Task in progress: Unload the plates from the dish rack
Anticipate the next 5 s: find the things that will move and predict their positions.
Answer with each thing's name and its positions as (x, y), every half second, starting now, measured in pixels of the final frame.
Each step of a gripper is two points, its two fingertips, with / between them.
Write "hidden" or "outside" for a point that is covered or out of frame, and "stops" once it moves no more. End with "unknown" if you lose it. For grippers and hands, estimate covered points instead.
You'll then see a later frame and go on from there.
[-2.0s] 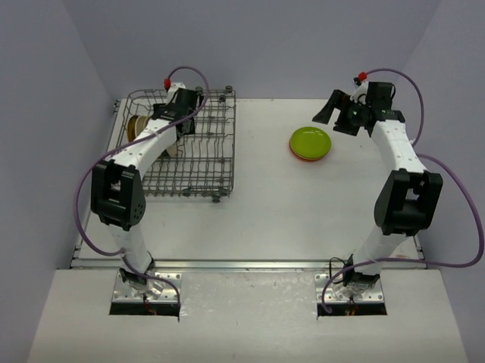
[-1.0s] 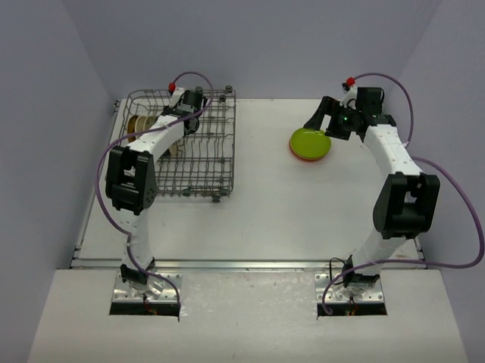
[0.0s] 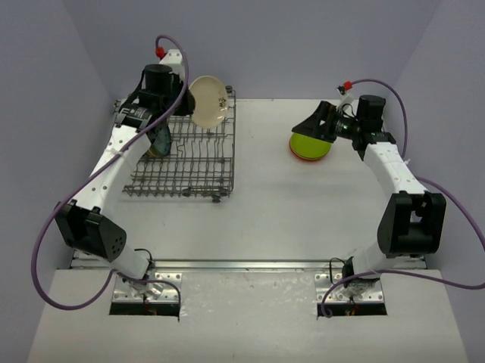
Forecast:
cream plate with dark patch: (208, 101) (247, 128) (256, 137) (302, 132) (308, 137) (310, 141) stops
robot's left gripper: (191, 101)/(191, 101) (232, 122)/(232, 122) (229, 123)/(244, 130) (183, 108)/(211, 115) (159, 117)/(186, 122) (149, 111)/(168, 115) (151, 120)/(165, 123) (152, 124)/(166, 127) (156, 129)/(168, 130) (162, 137)/(169, 137) (160, 137)/(162, 137)
robot's right gripper: (293, 129)/(305, 133) (275, 129)/(282, 127) (271, 129)/(271, 129) (318, 127)/(318, 127) (321, 133)/(323, 134) (316, 131)/(333, 139) (317, 123)/(334, 131) (317, 122)/(333, 131) stops

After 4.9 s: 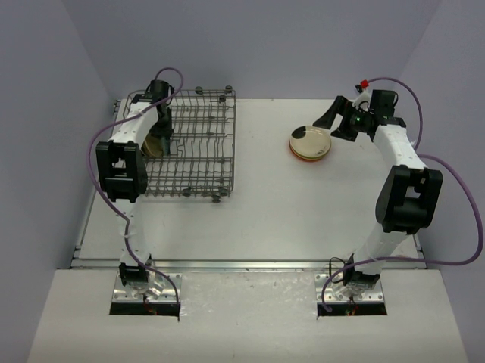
blue patterned plate: (164, 136) (162, 130) (180, 106) (213, 110) (248, 116) (286, 123) (310, 134) (310, 139) stops
robot's left gripper: (163, 138)/(166, 138) (158, 130)/(159, 130) (175, 106)/(177, 107) (228, 137)/(229, 137) (230, 142)/(231, 142) (183, 123)/(205, 124) (153, 119)/(179, 117) (138, 117)/(166, 114) (137, 125)/(159, 125) (142, 125)/(162, 125) (145, 125)/(163, 127)
robot's right gripper: (315, 124)/(331, 133) (315, 122)/(331, 131) (306, 123)/(317, 130) (264, 133)/(272, 131) (254, 136)/(255, 136) (307, 125)/(307, 125) (325, 138)/(325, 138) (319, 134)/(335, 145) (325, 121)/(343, 131) (322, 127)/(339, 136) (321, 126)/(338, 135)

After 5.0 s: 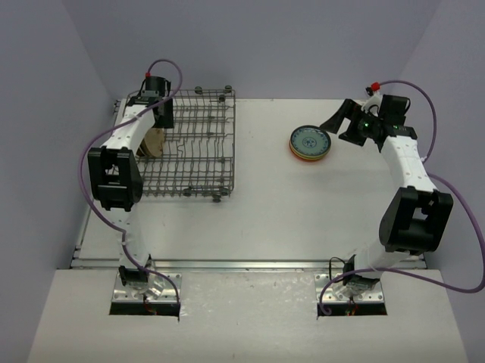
beige plate with small motifs: (153, 137) (153, 137) (155, 137) (157, 137) (156, 133) (153, 126) (191, 112) (222, 129) (242, 137) (298, 121) (310, 134)
robot's left gripper: (145, 125)/(163, 127) (146, 128)/(161, 130) (150, 130)/(162, 131) (152, 133)/(158, 133) (151, 129)/(153, 130) (147, 119)/(148, 119) (180, 102)/(181, 102) (224, 132)/(225, 132) (226, 137)/(227, 137) (202, 128)/(221, 133) (186, 123)/(209, 128)
robot's right gripper: (321, 126)/(338, 135) (320, 126)/(337, 135) (320, 126)/(336, 136) (320, 126)/(336, 136) (319, 126)/(335, 136) (319, 126)/(334, 135) (312, 124)/(324, 132) (266, 136)/(273, 135) (252, 138)/(253, 138) (317, 125)/(317, 125) (325, 140)/(326, 141)

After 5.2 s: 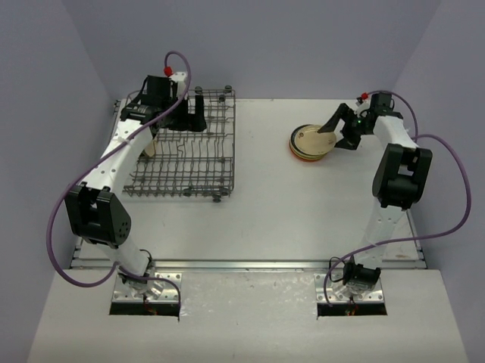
cream plate with green patch: (145, 136) (145, 136) (145, 136) (145, 136) (145, 136) (146, 136) (149, 136) (148, 130) (162, 115) (228, 139) (265, 132)
robot's left gripper: (180, 122)/(205, 126) (136, 110)/(165, 110) (128, 117)/(140, 118) (133, 123)/(145, 124) (136, 128)/(147, 129) (138, 130)/(146, 131) (147, 135)/(151, 135) (144, 134)/(145, 135) (154, 103)/(156, 103) (224, 138)/(224, 139) (227, 144)/(232, 146)
robot's right gripper: (319, 132)/(333, 145) (311, 125)/(332, 131) (307, 131)/(327, 136) (305, 131)/(325, 137) (304, 132)/(324, 137) (303, 132)/(322, 138) (303, 132)/(322, 138) (302, 132)/(321, 138) (295, 129)/(310, 134) (262, 138)/(273, 134) (256, 141)/(256, 141)

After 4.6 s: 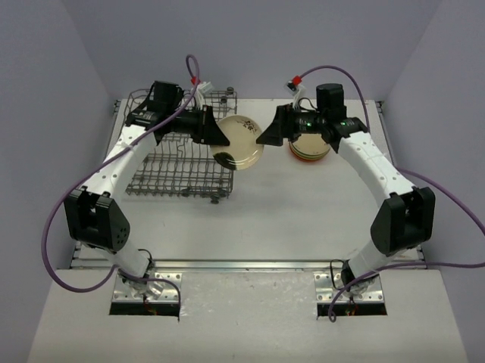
cream plate with green patch: (236, 142) (270, 130) (303, 128) (314, 137) stops
yellow plate with brown rim: hidden hidden (138, 135) (138, 135) (138, 135) (138, 135) (138, 135) (140, 135) (139, 125) (144, 97) (195, 121)
robot's left gripper: (228, 141)/(228, 142) (223, 142)/(233, 146) (154, 119)/(179, 118) (148, 125)/(175, 124) (126, 109)/(152, 111) (111, 112)/(134, 115) (130, 124)/(146, 126) (138, 137)/(146, 138) (137, 136)/(139, 137) (133, 87)/(134, 87) (208, 132)/(208, 132)
robot's right gripper: (257, 140)/(268, 136) (258, 139)/(258, 139) (328, 130)/(328, 130) (323, 134)/(335, 143) (324, 126)/(345, 133) (316, 136)/(337, 139) (314, 137)/(335, 141) (313, 137)/(334, 141) (311, 137)/(332, 141) (302, 136)/(320, 138) (257, 134)/(270, 126)

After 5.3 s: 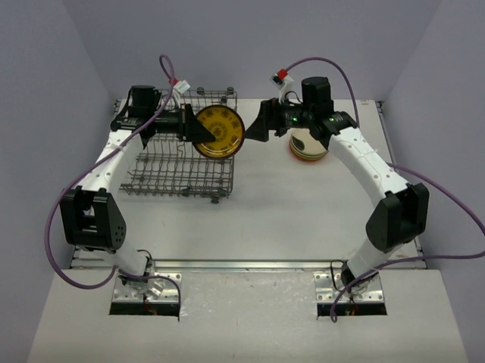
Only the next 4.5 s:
yellow plate with brown rim: (218, 132) (228, 136) (253, 128) (302, 128) (313, 134) stops
robot's left gripper: (215, 138)/(215, 138) (222, 143)/(222, 143) (203, 130)/(219, 133) (159, 127)/(180, 123) (158, 127)/(179, 124) (142, 126)/(167, 125) (130, 144)/(159, 145) (127, 143)/(156, 145) stops
robot's right gripper: (244, 134)/(259, 128) (245, 135)/(248, 133) (272, 128)/(272, 128) (332, 129)/(332, 129) (322, 125)/(338, 136) (328, 129)/(351, 130) (334, 159)/(360, 156) (333, 166)/(360, 163) stops

